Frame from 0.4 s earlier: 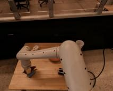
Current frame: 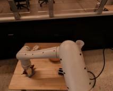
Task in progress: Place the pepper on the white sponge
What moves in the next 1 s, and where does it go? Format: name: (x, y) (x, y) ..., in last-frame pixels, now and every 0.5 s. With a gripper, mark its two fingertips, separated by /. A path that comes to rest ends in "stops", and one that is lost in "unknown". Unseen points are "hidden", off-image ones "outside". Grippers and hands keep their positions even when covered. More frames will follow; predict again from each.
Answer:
robot gripper: (30, 76)/(26, 68) (31, 77)/(26, 67) (34, 73)/(26, 64)

